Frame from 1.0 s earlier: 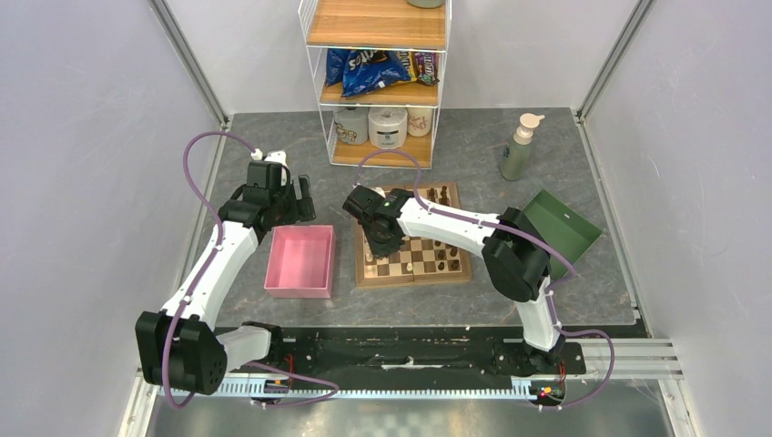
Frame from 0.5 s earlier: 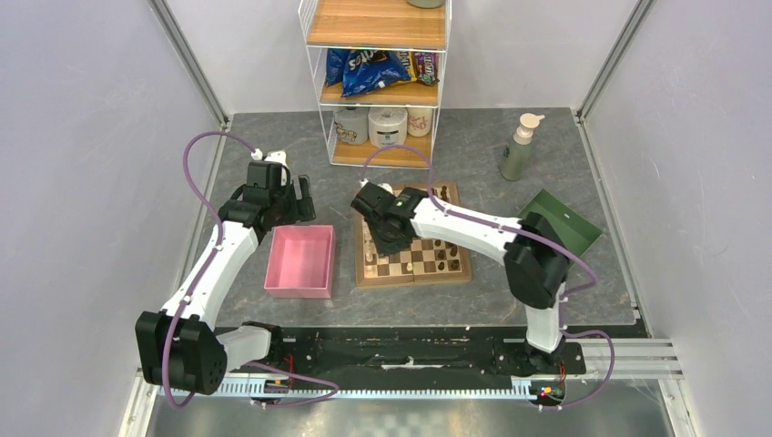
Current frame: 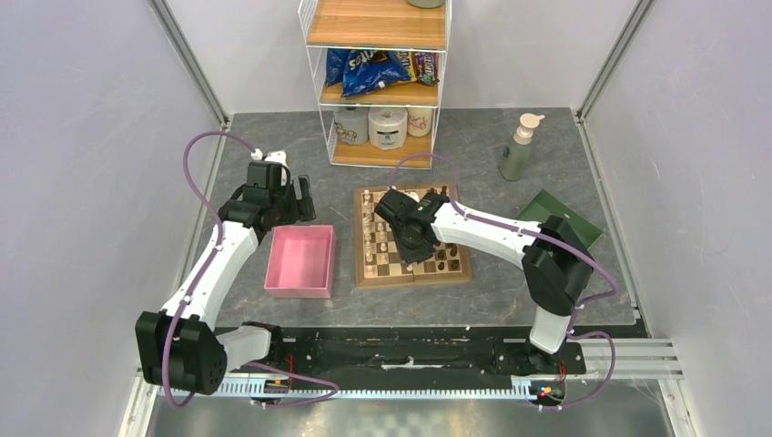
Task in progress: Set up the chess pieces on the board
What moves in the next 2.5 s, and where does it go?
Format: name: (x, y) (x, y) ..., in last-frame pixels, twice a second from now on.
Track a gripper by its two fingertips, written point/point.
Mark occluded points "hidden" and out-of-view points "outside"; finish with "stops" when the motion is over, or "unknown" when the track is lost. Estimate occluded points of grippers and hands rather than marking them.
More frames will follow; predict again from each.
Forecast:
white chess pawn: (409, 267) (409, 267) (406, 267) (387, 270) stops
robot's right gripper: (408, 263)/(416, 261) (407, 266)/(414, 265) (409, 266)/(410, 265) (387, 267)/(388, 267) stops

